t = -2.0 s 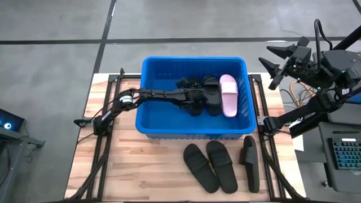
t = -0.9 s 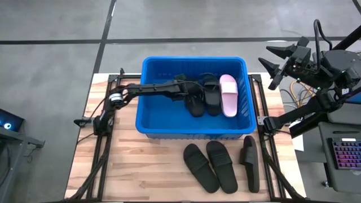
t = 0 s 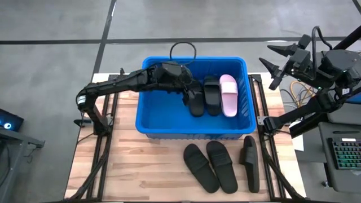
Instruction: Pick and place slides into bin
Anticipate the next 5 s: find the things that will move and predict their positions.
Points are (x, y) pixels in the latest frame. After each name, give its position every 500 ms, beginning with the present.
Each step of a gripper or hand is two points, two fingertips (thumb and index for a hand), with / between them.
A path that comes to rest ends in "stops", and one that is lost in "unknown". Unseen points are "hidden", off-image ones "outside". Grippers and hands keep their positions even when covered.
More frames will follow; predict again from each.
robot's left gripper: (195, 81)/(201, 92) (201, 99)/(208, 110) (196, 106)/(200, 120) (171, 112)/(172, 114) (157, 101)/(157, 102) (157, 106)/(157, 107) (158, 107)/(158, 107) stops
robot's right gripper: (260, 58)/(267, 47) (261, 60)/(268, 49) (250, 88)/(249, 78) (223, 103)/(224, 94) (226, 123)/(227, 114) (228, 147)/(229, 137) (232, 165)/(231, 155) (236, 171)/(233, 161) (245, 169)/(242, 159) (246, 165)/(244, 156) (247, 163)/(246, 154)

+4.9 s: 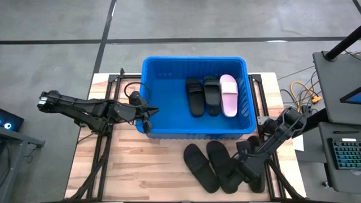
black slide: (254, 164) (257, 164) (254, 167) (247, 166) (237, 163) (225, 152) (203, 111) (196, 94) (195, 92) stops
robot's left gripper: (159, 109)/(159, 109) (159, 109)/(159, 109) (159, 109)/(159, 109) (159, 108)/(160, 109) (160, 108)/(161, 108) (161, 107)/(161, 108) (156, 99)/(156, 100) (145, 88)/(146, 89) (145, 86)/(145, 87) (151, 89)/(151, 90) (152, 89)/(152, 90)
robot's right gripper: (247, 164)/(245, 155) (252, 160)/(250, 152) (253, 156)/(253, 155) (253, 164)/(253, 164) (234, 165)/(234, 165) (211, 139)/(211, 138) (196, 93)/(196, 93) (192, 78)/(192, 78) stops

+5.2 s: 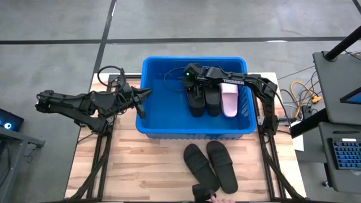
human hand: (212, 196)/(223, 199) (214, 195)/(225, 198) (216, 195)/(222, 196) (219, 196)/(219, 194) (222, 197)/(219, 193) (225, 197)/(223, 194) outside outside outside outside outside
robot's right gripper: (192, 81)/(192, 80) (193, 82)/(193, 81) (195, 84)/(194, 80) (198, 87)/(198, 79) (203, 89)/(202, 81) (204, 87)/(203, 78) (206, 87)/(206, 79) (208, 88)/(208, 79) (201, 79)/(203, 71) (221, 93)/(220, 82) (220, 126)/(220, 117)

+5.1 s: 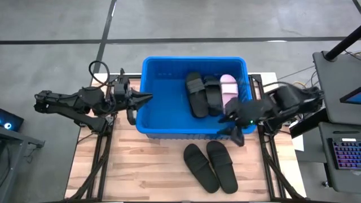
black slide: (222, 166) (222, 166) (222, 166) (222, 166) (222, 166) (222, 166) (222, 165) (224, 166) (226, 169) (218, 165) (201, 127)
robot's left gripper: (152, 94)/(152, 95) (153, 97)/(153, 97) (158, 100)/(158, 101) (157, 100)/(157, 101) (158, 101)/(158, 102) (157, 101)/(158, 102) (157, 101)/(158, 102) (157, 101)/(158, 102) (157, 101)/(157, 102) (157, 100)/(157, 101) (148, 95)/(148, 95)
robot's right gripper: (219, 130)/(219, 121) (225, 156)/(225, 146) (223, 162)/(223, 151) (217, 172)/(217, 159) (221, 171)/(221, 160) (223, 165)/(223, 156) (220, 160)/(220, 152) (223, 159)/(223, 158) (224, 157)/(224, 157) (216, 151)/(216, 151) (200, 114)/(200, 114)

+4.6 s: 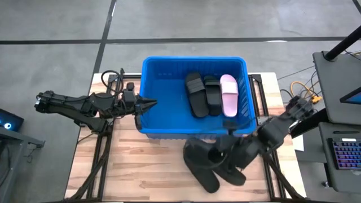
black slide: (215, 162) (197, 118) (184, 95) (180, 94) (176, 93) (174, 92) (173, 91) (172, 92) (174, 94) stops
robot's left gripper: (157, 100)/(157, 101) (144, 92)/(144, 93) (140, 91)/(141, 92) (137, 84)/(137, 85) stops
robot's right gripper: (214, 146)/(214, 146) (197, 106)/(197, 106) (187, 83)/(187, 83) (180, 74)/(180, 74) (177, 79)/(177, 79) (175, 81)/(175, 81) (174, 79)/(174, 79) (174, 82)/(174, 82) (175, 84)/(175, 84) (175, 87)/(175, 84) (174, 89)/(175, 81)

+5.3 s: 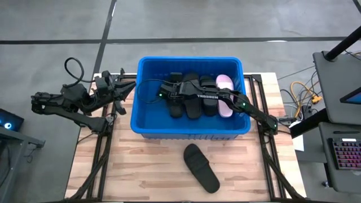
robot's left gripper: (135, 82)/(136, 83) (136, 82)/(136, 82) (135, 81)/(136, 82) (136, 82)/(136, 83) (139, 84)/(139, 85) (144, 87)/(144, 88) (138, 83)/(138, 84) (139, 84)/(139, 85) (146, 88)/(146, 89) (145, 87)/(146, 88) (144, 86)/(144, 87)
robot's right gripper: (174, 90)/(175, 80) (173, 91)/(175, 80) (160, 90)/(164, 78) (176, 100)/(179, 85) (207, 142)/(204, 124) (209, 169)/(205, 152) (207, 167)/(204, 152) (206, 172)/(203, 159) (204, 170)/(201, 160) (197, 165)/(195, 156) (196, 161)/(196, 159)

